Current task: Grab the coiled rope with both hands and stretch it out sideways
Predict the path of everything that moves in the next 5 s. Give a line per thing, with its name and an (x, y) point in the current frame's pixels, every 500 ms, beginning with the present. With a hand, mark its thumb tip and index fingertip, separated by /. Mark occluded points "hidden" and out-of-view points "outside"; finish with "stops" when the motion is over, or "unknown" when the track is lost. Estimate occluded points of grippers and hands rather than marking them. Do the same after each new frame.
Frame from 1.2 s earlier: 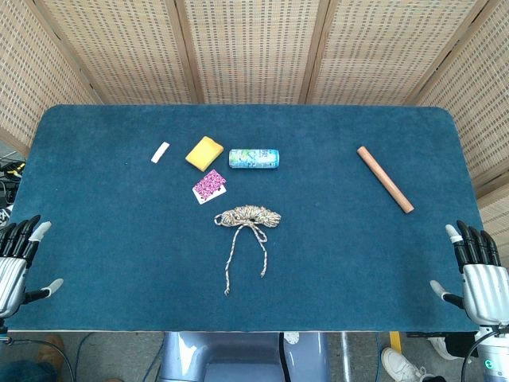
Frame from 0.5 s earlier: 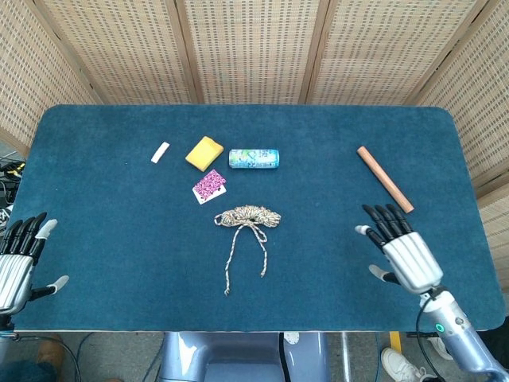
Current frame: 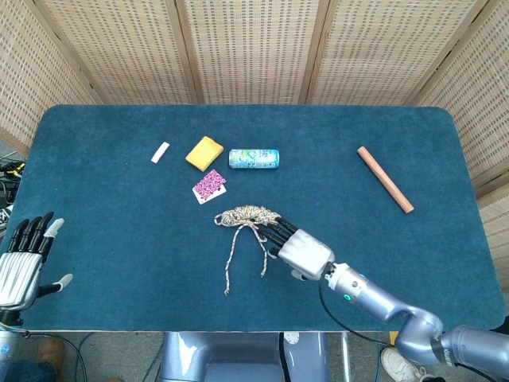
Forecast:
left robot hand: (72, 275)/(63, 220) (74, 275)/(67, 220) (75, 276)/(68, 220) (76, 276)/(69, 220) (76, 276)/(69, 220) (89, 275)/(91, 221) (138, 276)/(151, 238) (190, 276)/(210, 256) (216, 273)/(234, 260) (229, 273)/(242, 265) (230, 273)/(241, 268)
right robot hand: (293, 273)/(270, 254) (263, 268)/(253, 259) (259, 265)/(252, 259) (259, 264)/(254, 259) (259, 262)/(256, 259) (269, 255)/(265, 251) (282, 248)/(278, 243) (289, 245)/(284, 240) stops

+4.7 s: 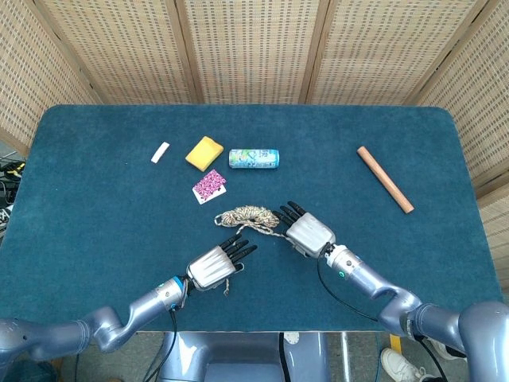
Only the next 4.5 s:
coiled braided rope: (248, 222) (248, 222) (248, 222) (248, 222) (249, 222) (248, 222) (239, 229) (246, 229) (249, 238) (249, 238)
left robot hand: (231, 272)/(243, 267) (230, 273)/(239, 269) (231, 272)/(240, 270) (232, 272)/(238, 271) (231, 271)/(237, 269) (203, 251)/(208, 247) (143, 221)/(148, 213) (119, 220)/(122, 213) (97, 232)/(95, 178) (49, 275)/(33, 218)
right robot hand: (292, 244)/(287, 239) (292, 244)/(287, 239) (291, 245)/(286, 240) (291, 245)/(286, 240) (293, 245)/(288, 239) (306, 237)/(301, 231) (337, 223)/(333, 217) (359, 226)/(355, 219) (374, 232)/(364, 181) (404, 267)/(410, 213)

